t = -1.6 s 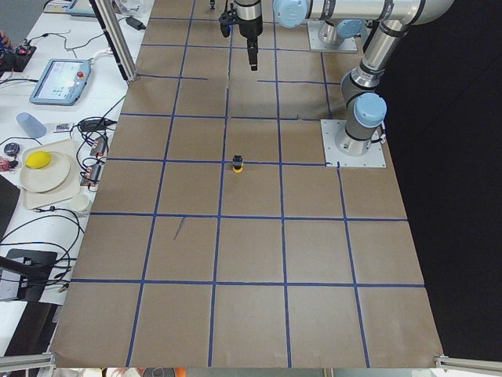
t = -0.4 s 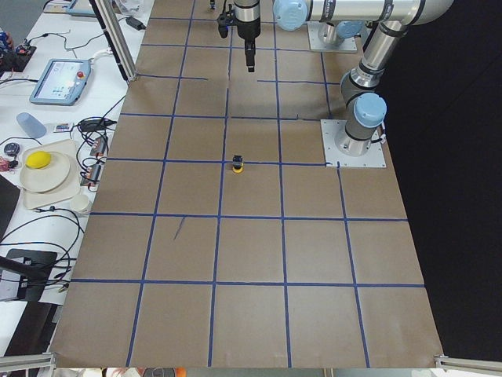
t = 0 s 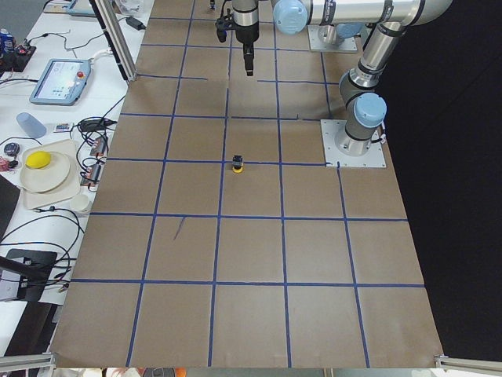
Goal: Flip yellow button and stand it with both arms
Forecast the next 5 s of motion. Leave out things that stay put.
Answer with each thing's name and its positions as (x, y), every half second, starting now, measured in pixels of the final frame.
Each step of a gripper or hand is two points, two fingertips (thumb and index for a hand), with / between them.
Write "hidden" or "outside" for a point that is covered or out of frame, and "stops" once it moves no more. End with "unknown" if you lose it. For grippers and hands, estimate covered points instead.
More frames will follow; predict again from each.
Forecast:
yellow and black push button: (238, 164) (238, 164) (238, 164) (238, 164) (238, 164) (238, 164) (236, 161) (231, 147) (238, 112) hidden hidden
human hand: outside outside outside (5, 37)/(12, 31) (5, 29)/(13, 23) (7, 22)/(15, 17) (19, 40)/(26, 36) (17, 43)/(23, 41) stops
robot's left gripper: (247, 84)/(245, 67) (238, 113)/(238, 94) (231, 141)/(235, 122) (235, 159)/(239, 140) (240, 167)/(245, 148) (242, 170)/(246, 153) (242, 166)/(244, 158) (237, 150)/(238, 143) (247, 103)/(245, 96) (247, 61)/(244, 54) (240, 24)/(235, 17)
robot's right gripper: (236, 2)/outside (236, 2)/outside (236, 2)/outside (237, 3)/outside (236, 3)/outside (236, 3)/outside (236, 3)/outside (236, 3)/outside (236, 3)/outside (233, 1)/outside outside

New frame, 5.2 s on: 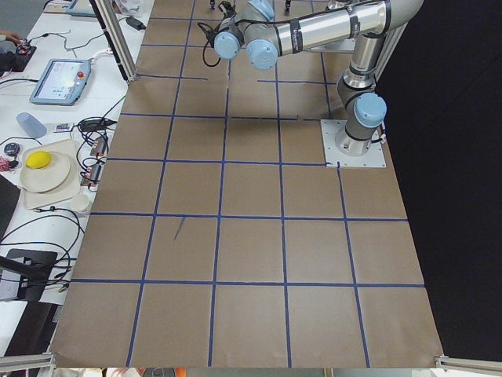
robot's left gripper: (238, 13)/(233, 6) outside outside outside outside outside outside stops

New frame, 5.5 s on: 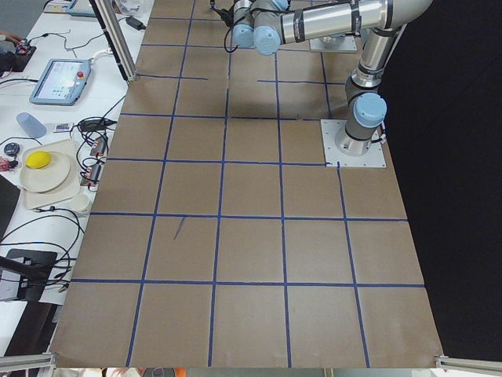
robot's left gripper: outside (251, 13)/outside (249, 66)/(238, 47) (256, 83)/(252, 67) (261, 77)/(257, 63) stops
robot's right gripper: outside outside outside (237, 7)/(236, 4) (240, 6)/(242, 2) outside outside stops

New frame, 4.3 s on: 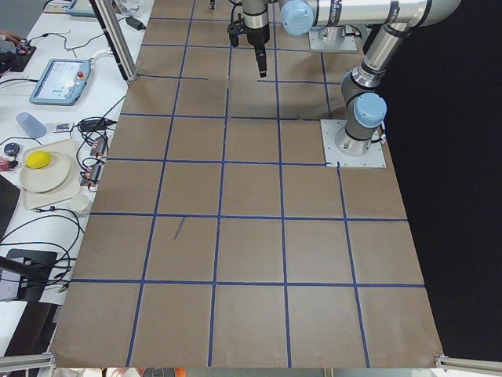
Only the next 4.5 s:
human hand: (16, 42)/(21, 41) (16, 42)/(21, 41) (16, 42)/(21, 41) (16, 42)/(22, 41) (17, 42)/(23, 40) (18, 41)/(25, 39) (18, 37)/(25, 35) (15, 31)/(22, 28) outside outside
robot's right gripper: (248, 0)/(254, 0) (248, 1)/(253, 0) outside outside outside outside outside outside outside outside

